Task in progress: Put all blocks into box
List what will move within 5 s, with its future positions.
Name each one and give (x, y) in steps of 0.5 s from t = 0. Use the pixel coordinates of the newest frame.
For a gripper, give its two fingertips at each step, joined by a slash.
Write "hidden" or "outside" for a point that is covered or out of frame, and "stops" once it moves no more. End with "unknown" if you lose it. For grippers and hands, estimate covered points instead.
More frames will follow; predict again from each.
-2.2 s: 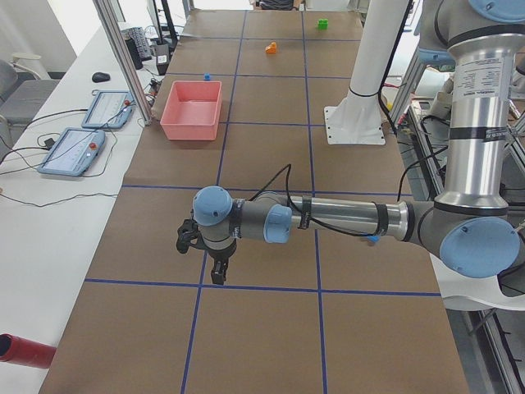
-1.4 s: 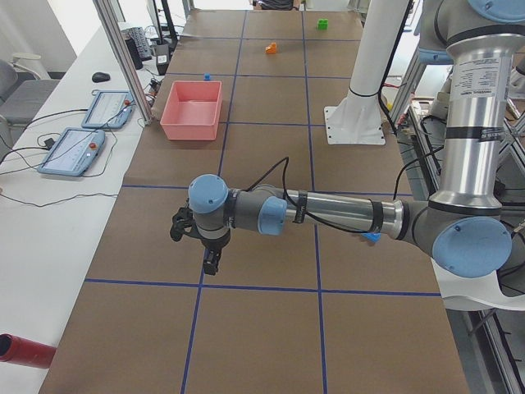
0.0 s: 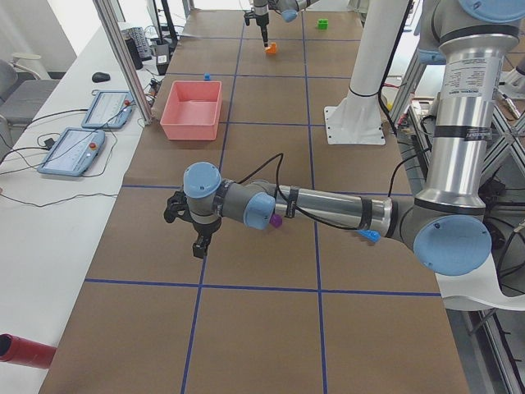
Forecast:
orange block: (271, 48) (271, 48) (270, 48) (265, 41) (258, 34) (241, 31) (227, 30) (224, 38) (214, 49) (202, 61) (196, 76)
purple block: (271, 217) (271, 217) (271, 217) (271, 217) (271, 217) (271, 217) (271, 217) (271, 217) (274, 207) (277, 196) (265, 169)
robot's left gripper: (204, 254)/(215, 228) (203, 250)/(214, 225) (198, 243)/(209, 218) (202, 228)/(212, 205) (231, 213)/(238, 193) (258, 212)/(267, 194) (265, 214)/(275, 198) (266, 220)/(277, 204) (267, 224)/(276, 211) (274, 216)/(278, 210) (266, 173)/(269, 167)
robot's right gripper: (267, 47)/(265, 40) (270, 51)/(269, 43) (273, 54)/(272, 47) (274, 51)/(273, 48) (263, 38)/(263, 35) (242, 29)/(243, 27) (229, 34)/(232, 32) (226, 43)/(229, 41) (218, 51)/(221, 49) (204, 62)/(207, 60) (196, 79)/(199, 77)

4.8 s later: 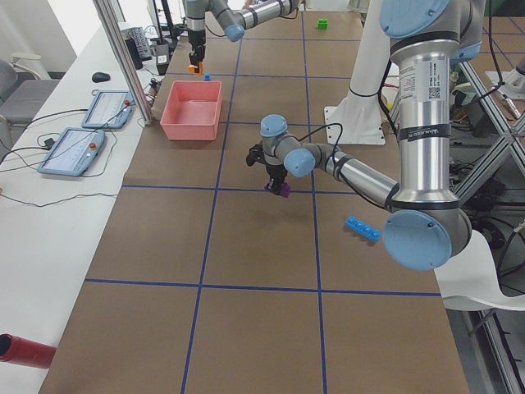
orange block: (195, 68) (197, 90) (199, 110) (199, 110) (199, 110) (199, 109) stops
purple block: (279, 189) (242, 135) (208, 86) (198, 87) (188, 88) (187, 94) (191, 104) (195, 115) (197, 119) stops
small blue block: (207, 77) hidden hidden hidden hidden hidden hidden hidden hidden hidden (184, 74)
robot's left gripper: (276, 194)/(280, 188) (240, 133)/(242, 126) (209, 92)/(210, 86) (185, 83)/(186, 77) (184, 90)/(185, 85) (188, 98)/(189, 92) (189, 99)/(190, 94) (187, 99)/(191, 86) (184, 92)/(187, 77) (196, 108)/(202, 94) (237, 160)/(246, 144)
robot's right gripper: (198, 73)/(201, 70) (195, 85)/(197, 82) (193, 71)/(198, 62) (202, 61)/(202, 50) (209, 69)/(208, 59) (209, 80)/(208, 69) (209, 83)/(209, 73) (209, 82)/(209, 77) (198, 62)/(199, 59) (190, 56)/(191, 54) (185, 77)/(186, 73)

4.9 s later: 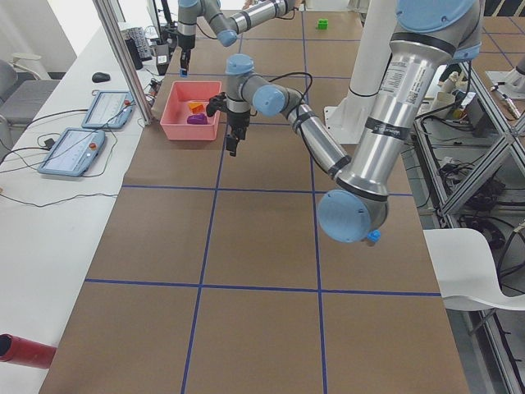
small blue block: (184, 72) (184, 86) (183, 105) stops
robot's left gripper: (233, 155)/(242, 140) (272, 188)/(281, 171) (310, 205)/(316, 187) (334, 211)/(340, 194) (346, 221)/(353, 203) (354, 226)/(360, 209) (358, 228)/(364, 211) (359, 230)/(365, 213) (361, 231)/(367, 214) (361, 233)/(366, 217) (362, 232)/(365, 223)
robot's right gripper: (185, 75)/(187, 71) (184, 86)/(186, 82) (183, 87)/(187, 79) (183, 84)/(187, 75) (189, 81)/(193, 72) (211, 68)/(214, 56) (238, 47)/(237, 35) (250, 30)/(247, 18) (258, 20)/(253, 9) (264, 9)/outside (268, 5)/outside

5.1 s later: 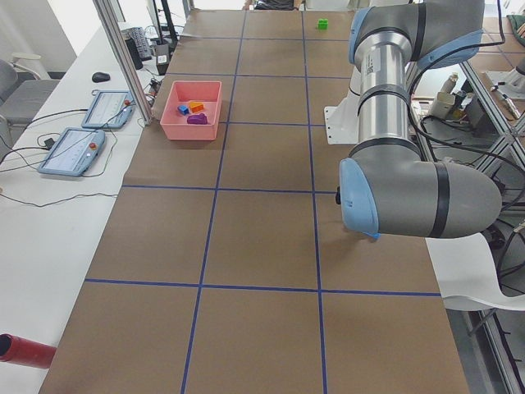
long blue block: (363, 227) (360, 209) (348, 191) (321, 172) (297, 156) (278, 143) (266, 134) (254, 126) (231, 110) (205, 92) (190, 85)
robot's left gripper: (362, 230)/(365, 224) (361, 216)/(363, 209) (350, 194)/(352, 187) (316, 175)/(318, 167) (288, 157)/(290, 149) (281, 148)/(283, 141) (279, 147)/(280, 140) (258, 133)/(260, 126) (227, 106)/(229, 100) (204, 94)/(206, 88) (186, 83)/(186, 77)
robot's right gripper: (269, 4)/outside outside (292, 7)/outside (306, 14)/(301, 8) (314, 18)/(310, 11) (316, 21)/(313, 14) (319, 23)/(317, 18) (321, 24)/(319, 19) (322, 25)/(321, 20) (321, 26)/(321, 23) (319, 26)/(319, 25)

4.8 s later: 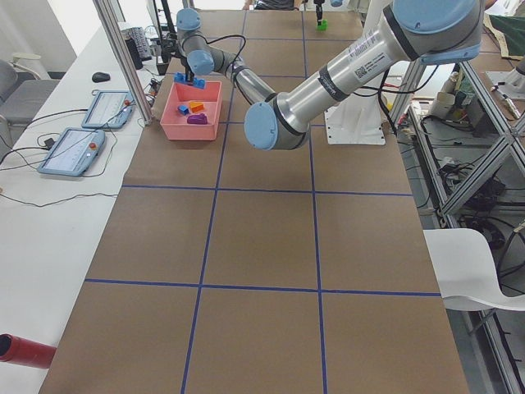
long blue block: (189, 80) (191, 93) (193, 106) (194, 112) (194, 112) hidden hidden hidden hidden hidden (195, 113)
green block: (322, 25) (318, 24) (314, 23) (300, 16) (276, 3) (242, 2) (219, 22) (206, 45) (201, 63) (197, 81) (194, 93)
robot's left gripper: (192, 86)/(193, 80) (183, 85)/(183, 78) (192, 91)/(193, 75) (193, 90)/(194, 73) (197, 94)/(198, 77) (185, 120)/(186, 101) (171, 163)/(179, 146) (186, 214)/(198, 195) (194, 238)/(205, 217) (201, 258)/(212, 237) (207, 261)/(219, 239)
robot's right gripper: (320, 26)/(320, 25) (318, 26)/(317, 24) (314, 25)/(313, 25) (306, 19)/(305, 18) (276, 3)/(275, 2) outside (217, 23)/(218, 21) (195, 48)/(196, 45) (186, 68)/(187, 65) (187, 75)/(188, 70) (187, 67)/(188, 57)

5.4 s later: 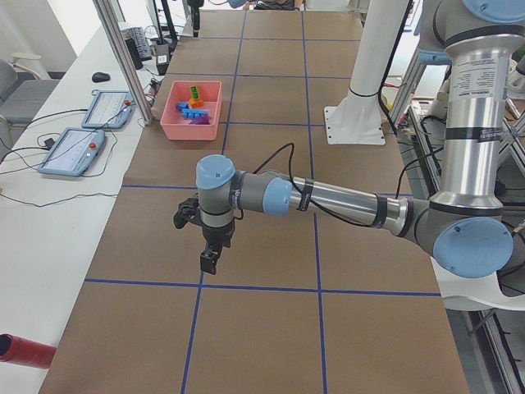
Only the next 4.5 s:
robot's left gripper: (212, 271)/(226, 247) (224, 282)/(237, 255) (228, 285)/(240, 257) (226, 284)/(238, 257) (226, 284)/(238, 257) (229, 285)/(240, 256) (228, 288)/(239, 258) (229, 288)/(239, 259) (229, 288)/(239, 259) (229, 285)/(235, 255)
robot's right gripper: (196, 39)/(195, 29) (226, 14)/(222, 7) (257, 6)/(255, 1) (268, 3)/outside (267, 2)/outside (266, 2)/outside (264, 2)/outside stops

